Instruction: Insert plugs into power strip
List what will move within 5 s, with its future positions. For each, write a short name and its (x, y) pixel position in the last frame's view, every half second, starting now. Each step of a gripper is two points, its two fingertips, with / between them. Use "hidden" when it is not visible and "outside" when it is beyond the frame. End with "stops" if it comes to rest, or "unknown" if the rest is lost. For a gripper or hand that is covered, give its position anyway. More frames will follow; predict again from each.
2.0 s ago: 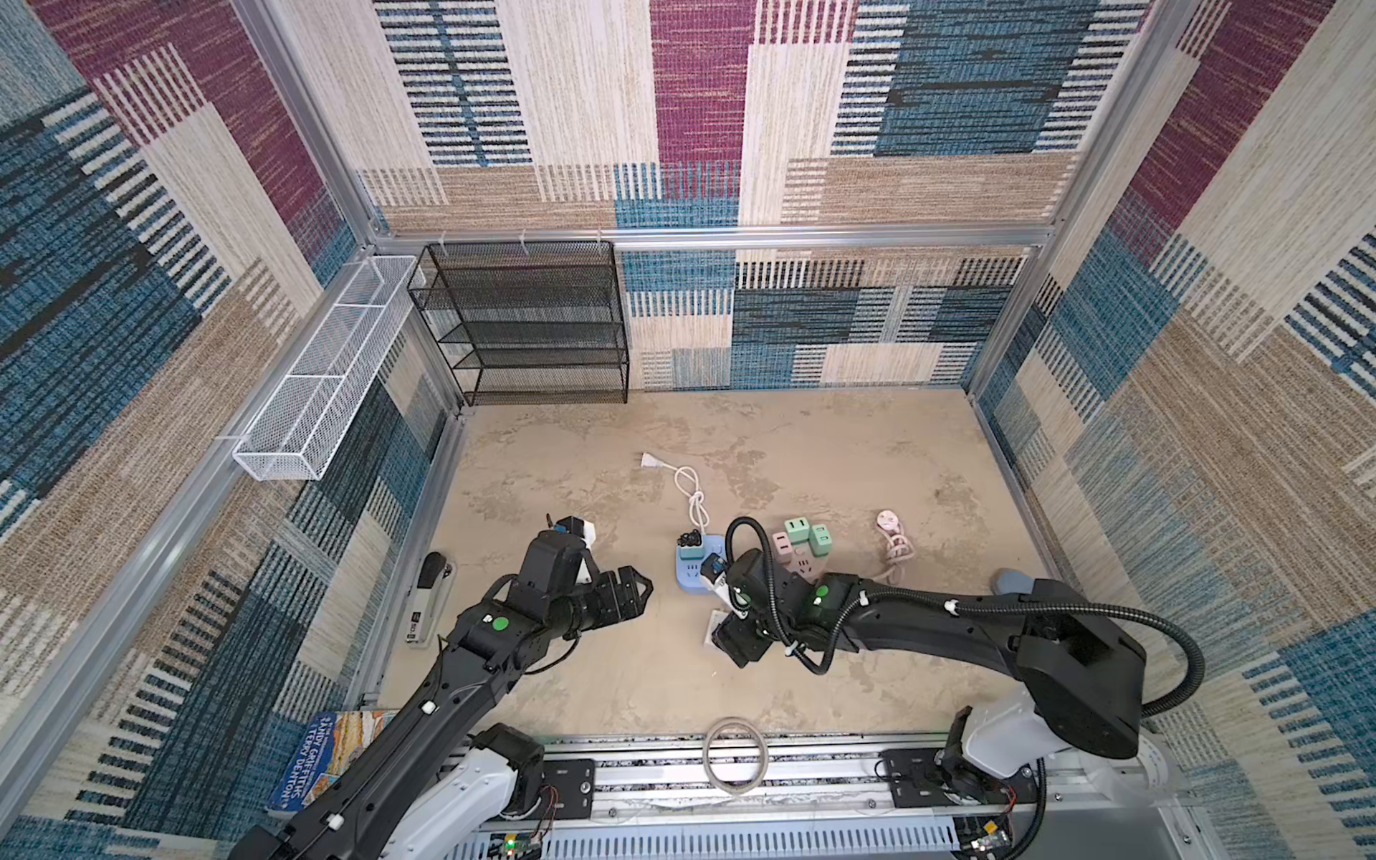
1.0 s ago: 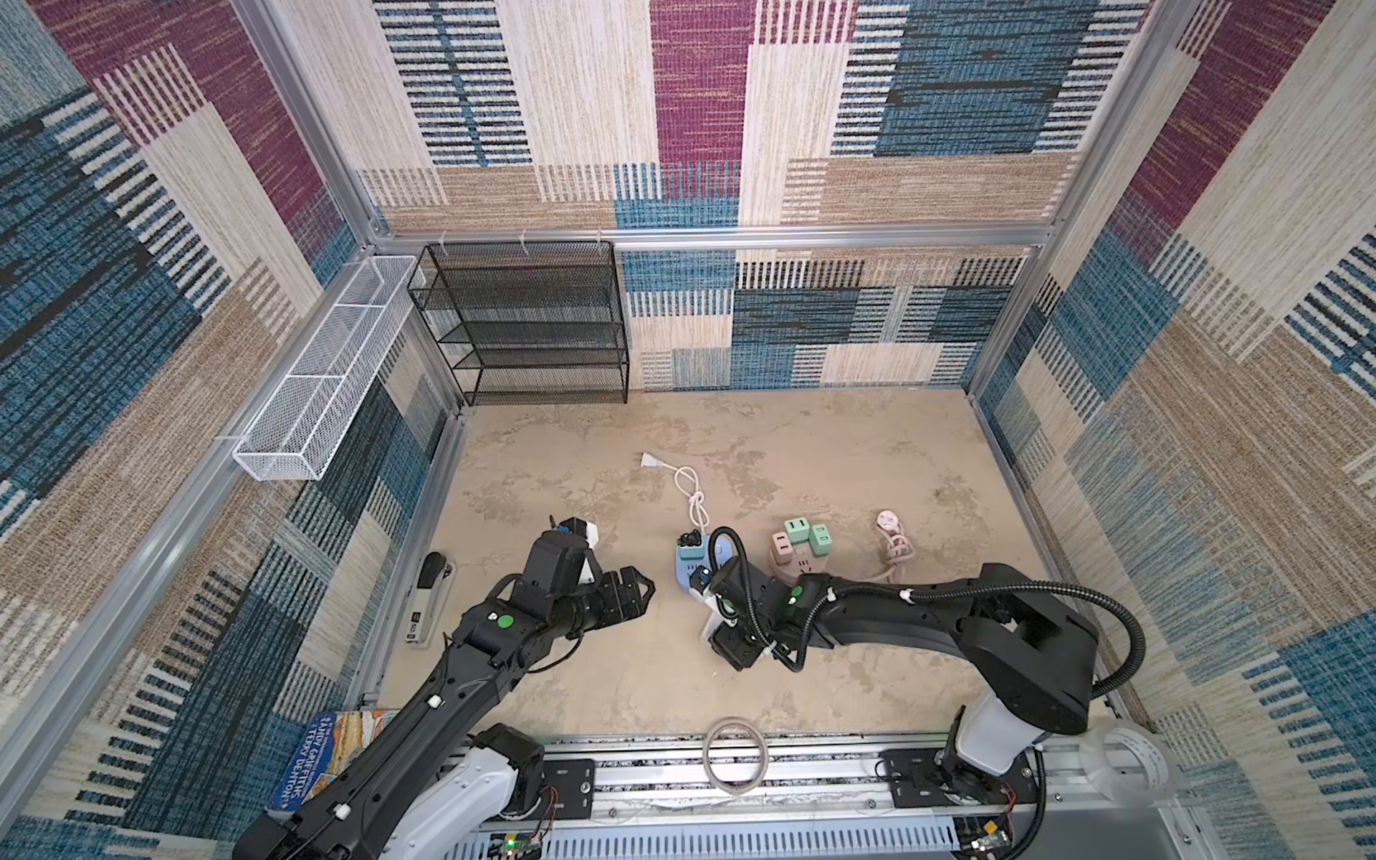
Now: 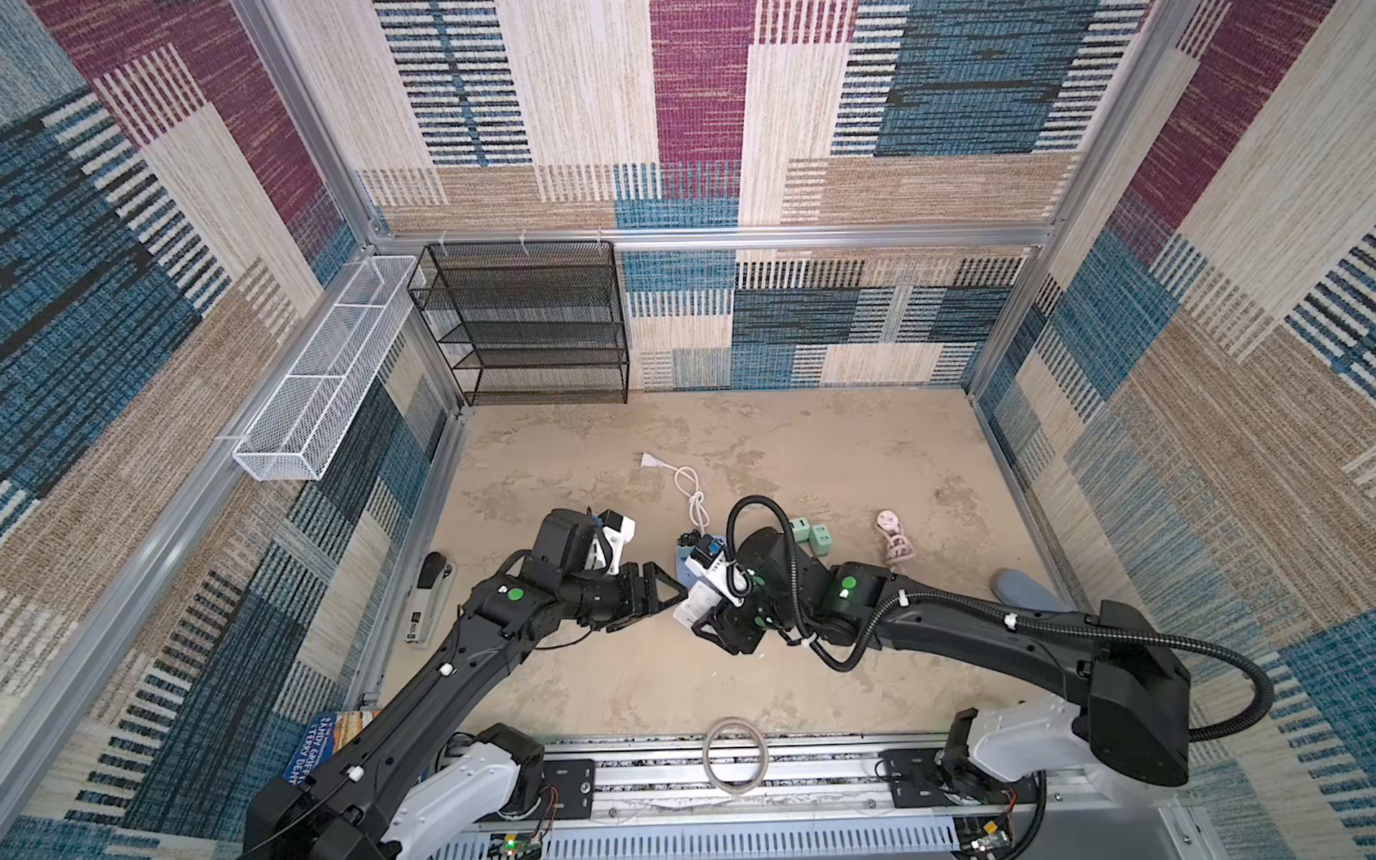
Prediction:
white plug adapter: (694, 606) (696, 597) (694, 595) (691, 593) (690, 585) (692, 556) (691, 552) (690, 555) (688, 555) (688, 562) (688, 567)
robot's left gripper: (657, 607)/(686, 593) (676, 617)/(695, 603) (682, 608)/(700, 594) (691, 602)/(701, 593) (688, 597)/(698, 587) (691, 551)/(702, 542) (685, 549)/(698, 538) (691, 554)/(703, 541) (692, 554)/(704, 541) (692, 561)/(704, 547) (692, 568)/(703, 552)
robot's right gripper: (695, 630)/(713, 605) (687, 623)/(705, 597) (685, 627)/(702, 601) (688, 628)/(705, 601) (678, 617)/(708, 576) (689, 561)/(735, 528) (718, 563)/(767, 528) (699, 589)/(742, 550) (690, 586)/(732, 546) (686, 584)/(720, 548) (697, 579)/(705, 567)

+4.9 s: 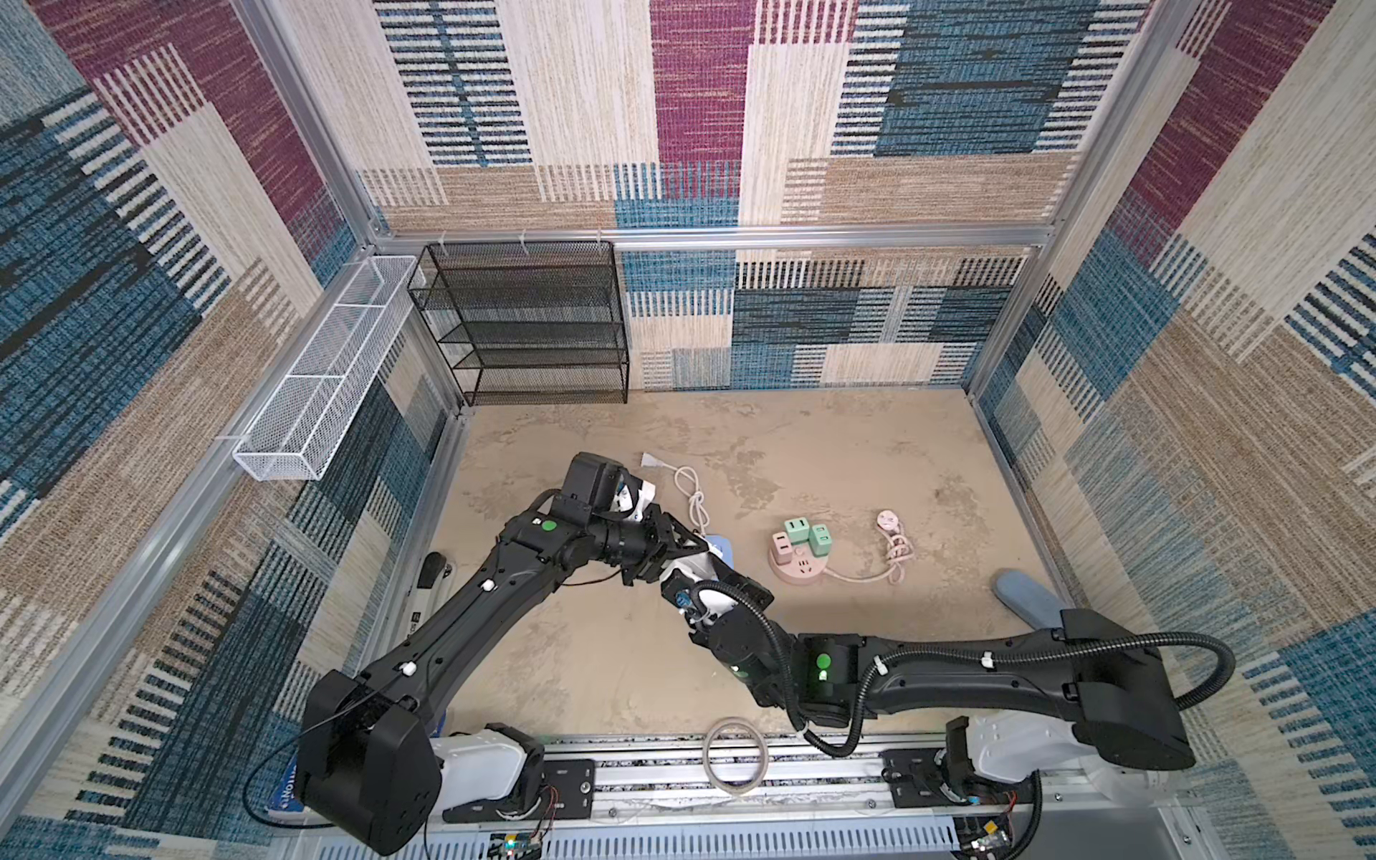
robot's left gripper: (695, 562)/(707, 548) (697, 570)/(709, 553) (700, 569)/(718, 544) (667, 540)/(704, 504) (605, 524)/(656, 497) (601, 542)/(653, 517) (607, 553)/(657, 528) (611, 559)/(660, 535) stops
robot's right gripper: (692, 577)/(711, 556) (701, 581)/(714, 563) (707, 578)/(721, 558) (706, 571)/(722, 555) (708, 546)/(727, 537) (707, 531)/(728, 528) (733, 549)/(753, 548) (723, 553)/(742, 553) stops

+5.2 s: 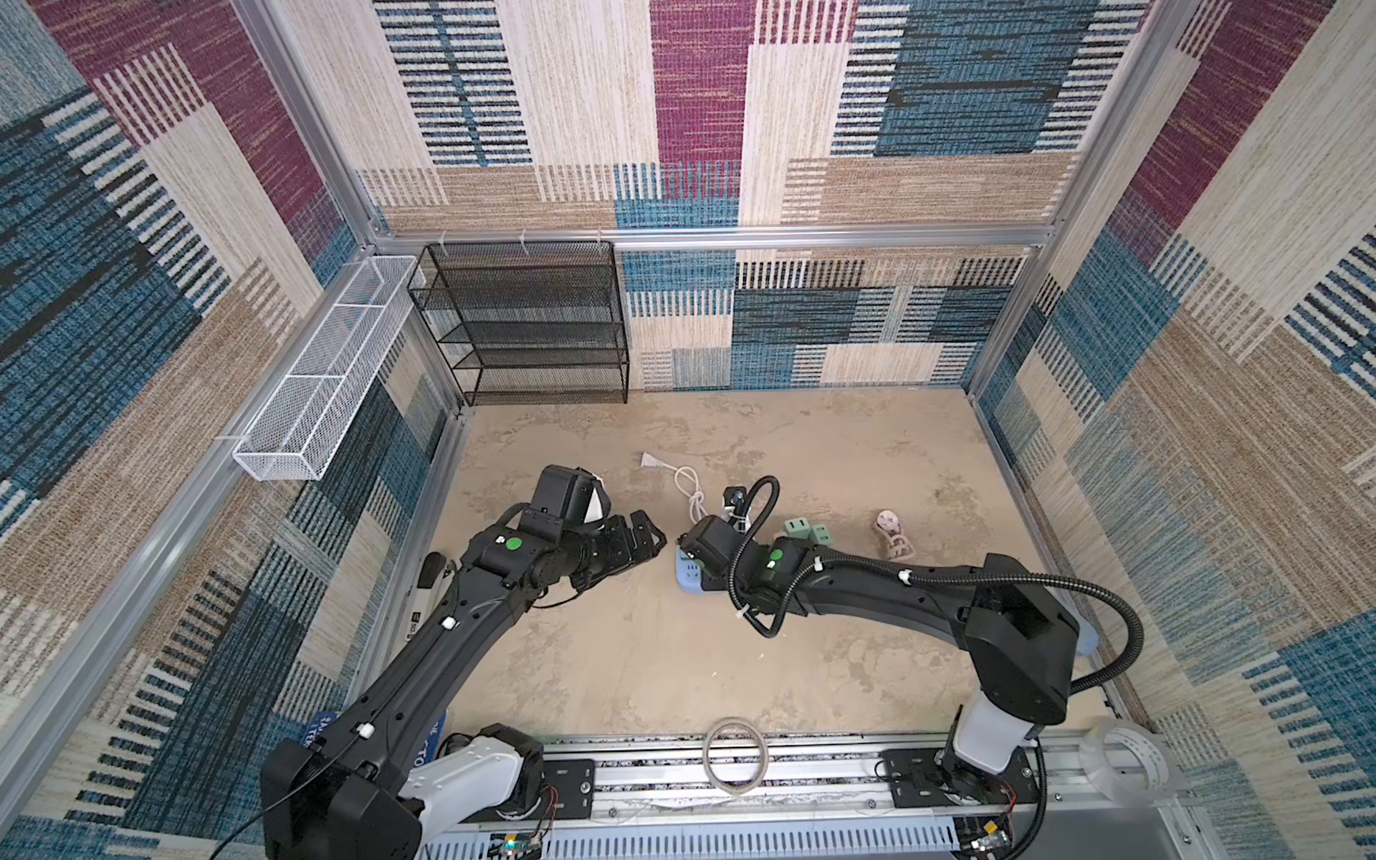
robot's right gripper: (714, 554)/(733, 554) (714, 557)/(733, 556) (711, 556)/(730, 556) (711, 564)/(730, 564) (709, 568)/(727, 565) (701, 569)/(719, 564) (695, 568)/(712, 562) (693, 569)/(710, 563) (687, 572)/(710, 564) (694, 564)/(710, 559) (699, 571)/(716, 565)

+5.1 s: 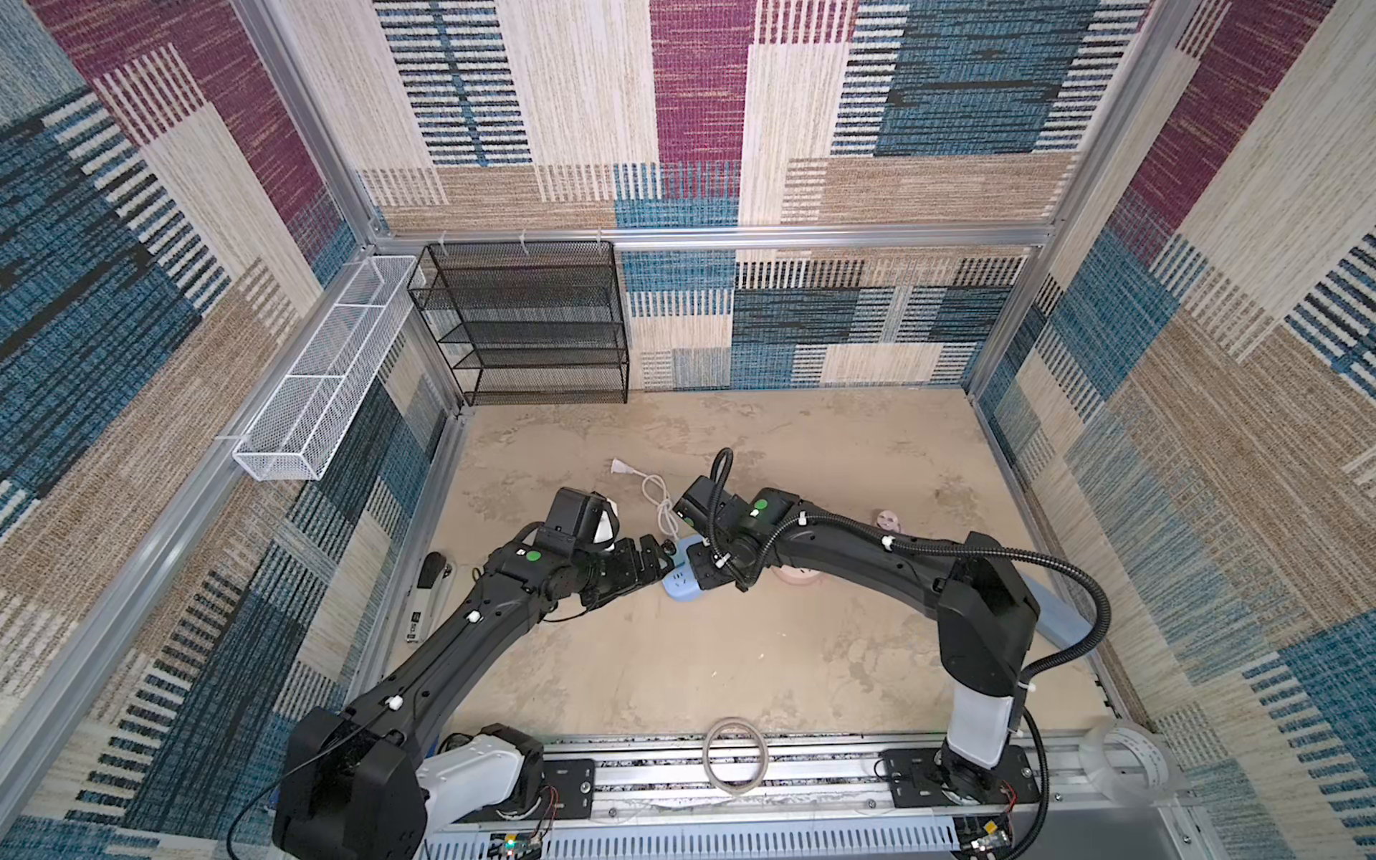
robot's right gripper: (703, 573)/(719, 567) (705, 576)/(722, 570) (705, 568)/(721, 562) (705, 574)/(721, 567) (701, 574)/(717, 567) (699, 576)/(714, 569) (689, 567)/(705, 560) (682, 560)/(708, 551) (681, 557)/(702, 549) (682, 555)/(698, 549) (688, 565)/(704, 559)

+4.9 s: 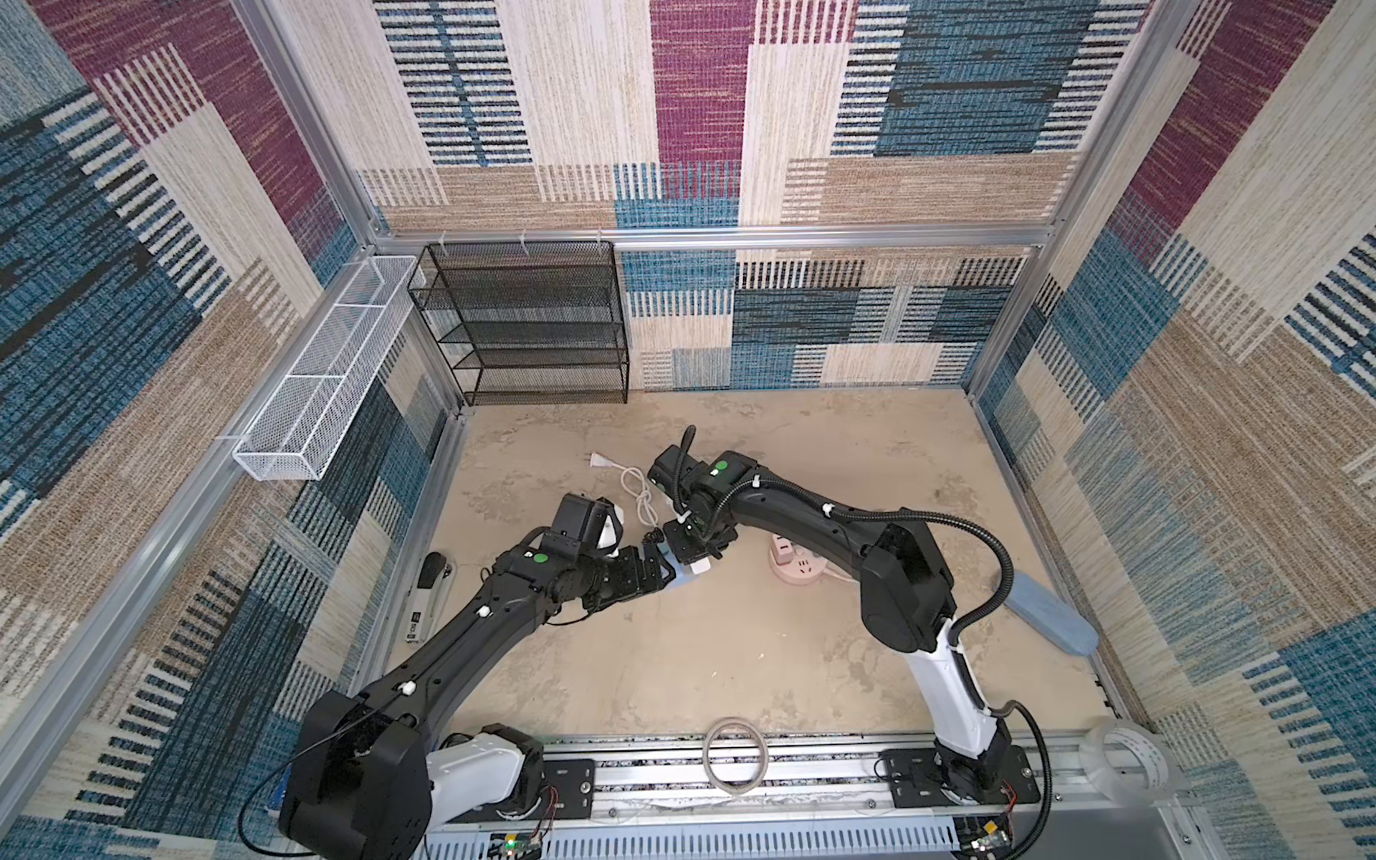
white plug adapter: (699, 561) (726, 597) (732, 606) (727, 597) (711, 564) (697, 529) stops
blue power strip: (677, 561) (700, 601) (707, 613) (703, 603) (692, 568) (682, 535) stops
robot's left gripper: (628, 591)/(674, 574) (630, 594)/(675, 577) (632, 590)/(677, 574) (635, 591)/(679, 574) (623, 576)/(669, 559) (618, 571)/(666, 553) (618, 559)/(667, 541) (617, 569)/(666, 551) (621, 571)/(669, 552) (623, 569)/(670, 551) (583, 541)/(637, 525)
robot's right gripper: (684, 560)/(699, 554) (711, 598)/(726, 590) (719, 610)/(735, 602) (719, 612)/(735, 606) (690, 541)/(707, 540) (666, 514)/(713, 511) (687, 500)/(700, 499) (700, 517)/(706, 516) (688, 516)/(694, 515) (683, 513)/(693, 511) (709, 490)/(766, 480)

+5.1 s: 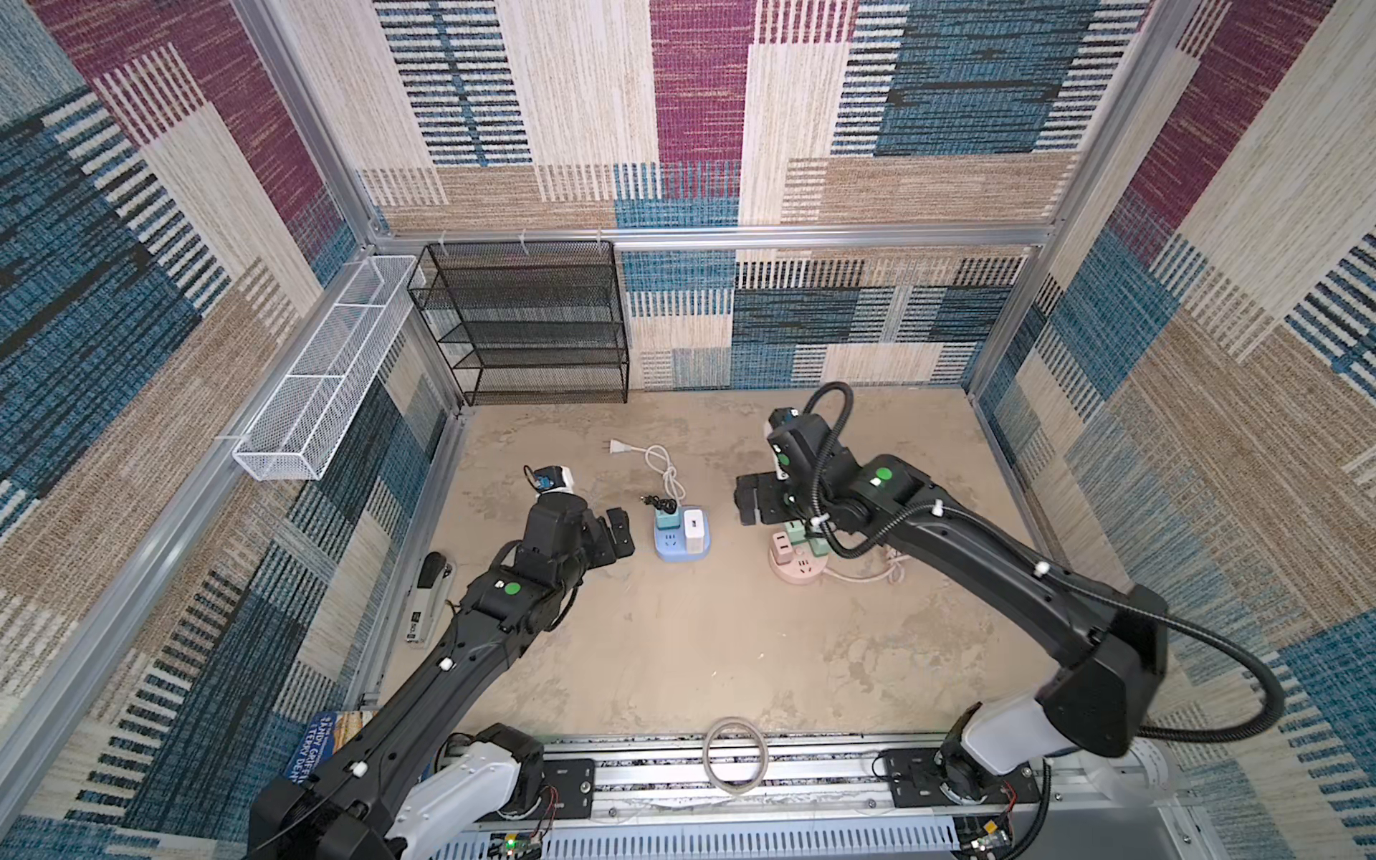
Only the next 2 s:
robot's left gripper: (568, 530)/(623, 515) (493, 540)/(550, 530) (503, 532)/(558, 524) (508, 523)/(563, 516) (507, 520)/(562, 513)
robot's right gripper: (737, 499)/(794, 491) (764, 526)/(820, 514) (846, 486)/(906, 491) (901, 510)/(958, 523) (896, 500)/(952, 507)

